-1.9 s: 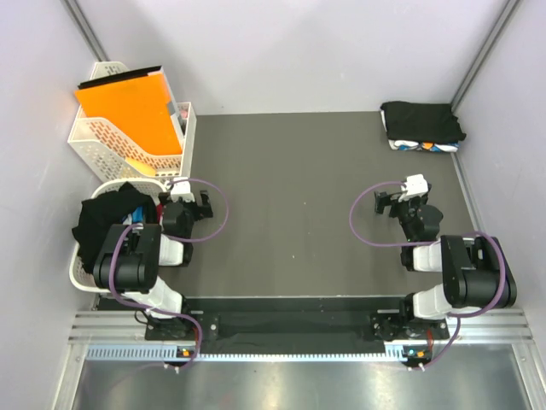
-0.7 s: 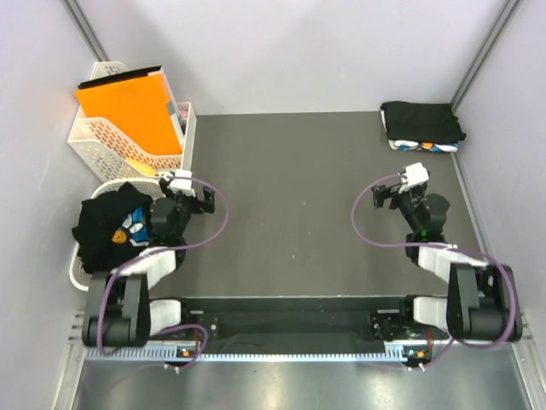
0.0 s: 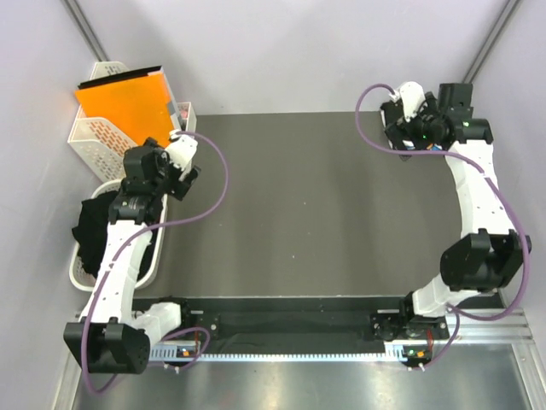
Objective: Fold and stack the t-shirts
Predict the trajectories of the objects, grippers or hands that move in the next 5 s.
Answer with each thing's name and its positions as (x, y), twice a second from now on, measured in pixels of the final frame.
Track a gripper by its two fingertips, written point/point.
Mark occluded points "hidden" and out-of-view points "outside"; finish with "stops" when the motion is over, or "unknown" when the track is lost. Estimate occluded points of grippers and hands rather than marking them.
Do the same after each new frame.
black t-shirt with daisy print: (115, 227) (115, 227) (115, 227) (115, 228) (117, 226) (124, 209) (185, 175) (257, 167) (265, 174) stops
robot's left gripper: (153, 161)/(183, 179) (142, 163)/(171, 180) (135, 171)/(162, 185) (105, 182)/(133, 196) (124, 206)/(125, 206) (123, 153)/(124, 153) (160, 103)/(160, 103) (250, 106)/(250, 106) (262, 103)/(262, 103) (262, 103)/(262, 103) (258, 91)/(260, 94)
robot's right gripper: (394, 147)/(419, 126) (377, 155)/(394, 128) (370, 171)/(385, 145) (373, 181)/(387, 155) (368, 171)/(379, 143) (364, 171)/(375, 143) (351, 162)/(368, 136) (343, 149)/(359, 126) (345, 147)/(362, 124) (358, 121)/(382, 101) (361, 115)/(387, 96)

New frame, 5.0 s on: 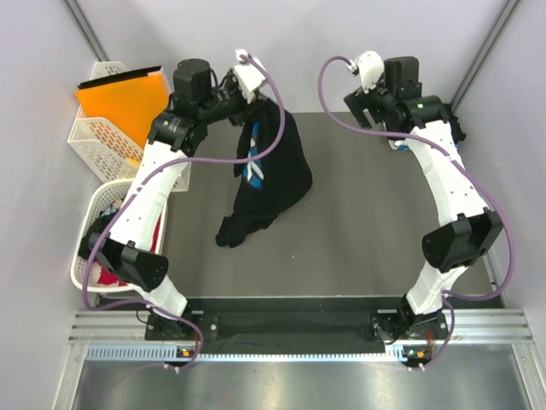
black t-shirt with daisy print: (264, 173) (269, 192) (270, 196) (270, 196) (270, 196) (282, 195) (375, 175) (382, 174) stops
robot's left gripper: (258, 95)/(259, 95) (284, 122)/(298, 157) (232, 131)/(253, 157) (198, 138)/(221, 158) (198, 138)/(221, 158) (198, 142)/(220, 162) (202, 143)/(224, 163) (205, 143)/(225, 163) (208, 147)/(227, 167) stops
robot's right gripper: (361, 115)/(388, 96) (352, 122)/(377, 102) (337, 143)/(356, 122) (317, 172)/(328, 153) (303, 187)/(308, 176) (326, 162)/(326, 162) (379, 123)/(398, 108) (360, 156)/(375, 140) (370, 198)/(381, 183) (383, 200)/(393, 189) (385, 191)/(385, 191)

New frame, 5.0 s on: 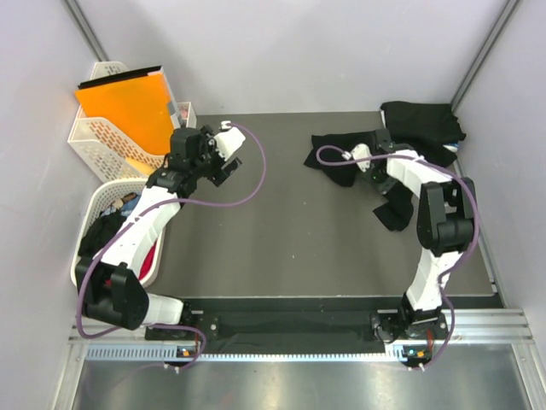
black t-shirt with daisy print: (382, 174) (367, 161) (380, 174) (380, 176) (380, 175) (380, 174) (380, 173) (382, 170) (385, 167) (387, 153) (365, 130)
robot's left gripper: (209, 148)/(228, 168) (213, 148)/(231, 168) (216, 143)/(234, 163) (218, 146)/(235, 165) (216, 152)/(234, 171) (217, 153)/(234, 172) (217, 152)/(234, 171) (217, 153)/(234, 171) (220, 153)/(236, 172) (233, 150)/(247, 168) (241, 154)/(255, 171)
robot's right gripper: (385, 190)/(385, 190) (386, 128)/(386, 128) (438, 94)/(438, 94) (406, 109)/(407, 108) (393, 123)/(409, 104) (352, 198)/(359, 177) (346, 207)/(352, 190) (348, 194)/(348, 194) (370, 141)/(370, 141) (418, 86)/(418, 86) (375, 46)/(375, 46)

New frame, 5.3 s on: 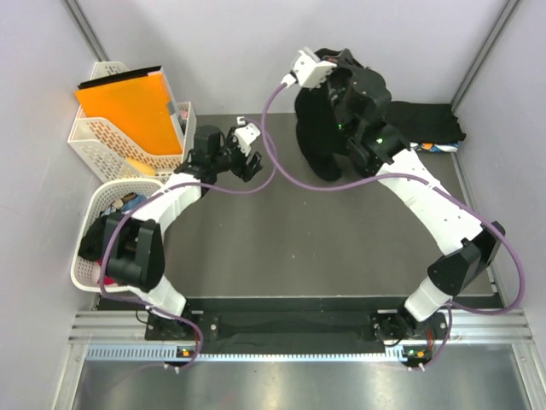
black t-shirt with daisy print: (343, 118) (336, 149) (345, 155) (354, 160) (360, 157) (360, 160) (359, 165) (359, 159) (357, 155) (339, 156) (308, 158)
robot's left gripper: (249, 151)/(263, 167) (256, 144)/(269, 157) (281, 142)/(289, 156) (302, 158)/(302, 171) (306, 164)/(305, 177) (312, 157)/(312, 170) (318, 150)/(316, 164) (322, 158)/(319, 171) (320, 166)/(320, 166) (281, 139)/(281, 139) (236, 98)/(236, 98)
robot's right gripper: (343, 50)/(343, 50) (358, 76)/(358, 76) (368, 93)/(368, 93) (377, 93)/(377, 93) (381, 83)/(381, 83) (382, 87)/(382, 87) (375, 92)/(375, 92) (376, 86)/(376, 86) (378, 78)/(378, 78) (372, 100)/(372, 100) (350, 120)/(350, 120)

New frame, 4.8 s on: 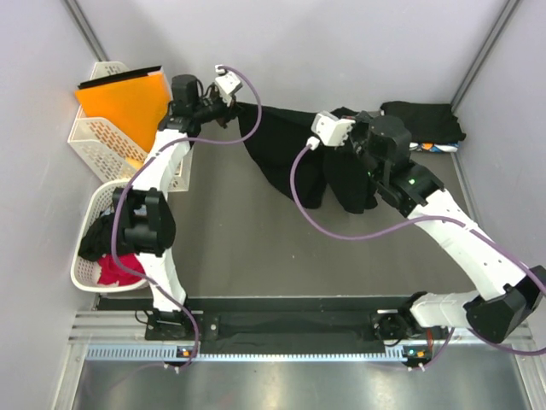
black t-shirt with daisy print: (309, 155) (307, 167) (304, 163) (302, 158) stops
robot's left gripper: (242, 108)/(242, 108) (236, 105)/(236, 105) (210, 94)/(210, 94) (204, 92)/(204, 92) (210, 93)/(210, 93) (217, 98)/(217, 98) (209, 96)/(209, 96) (209, 99)/(209, 99) stops
robot's right gripper: (361, 112)/(361, 112) (321, 154)/(321, 152) (317, 170)/(328, 151) (340, 151)/(354, 136) (355, 131)/(372, 116) (367, 111)/(388, 94) (356, 133)/(375, 116) (346, 147)/(361, 133) (329, 171)/(340, 159) (319, 171)/(329, 161) (320, 168)/(320, 168)

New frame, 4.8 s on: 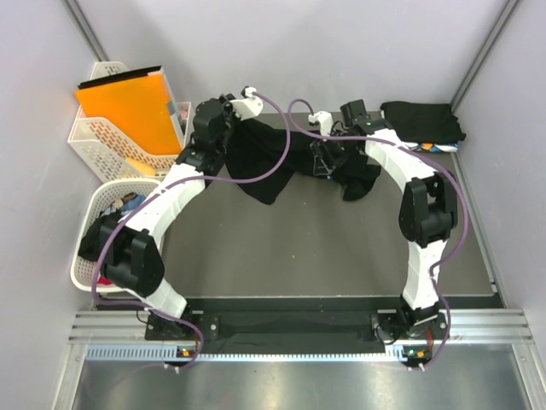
black t-shirt with daisy print: (301, 159) (302, 157) (303, 155) (301, 155) (298, 160) (295, 164) (295, 163) (296, 164) (297, 168) (297, 171) (298, 173)
robot's left gripper: (212, 101)/(212, 101) (212, 99)/(212, 99) (210, 97)/(210, 97) (211, 103)/(211, 103) (208, 113)/(208, 113) (209, 116)/(209, 116) (212, 118)/(212, 118) (222, 128)/(222, 128) (230, 133)/(230, 133) (234, 136)/(234, 136) (237, 136)/(237, 136)
robot's right gripper: (315, 172)/(322, 164) (330, 159)/(330, 159) (379, 119)/(379, 119) (361, 110)/(361, 110) (331, 137)/(336, 118) (335, 120)/(352, 99) (355, 153)/(371, 144) (338, 144)/(350, 141) (329, 141)/(339, 140) (312, 160)/(320, 158) (325, 151)/(335, 149)

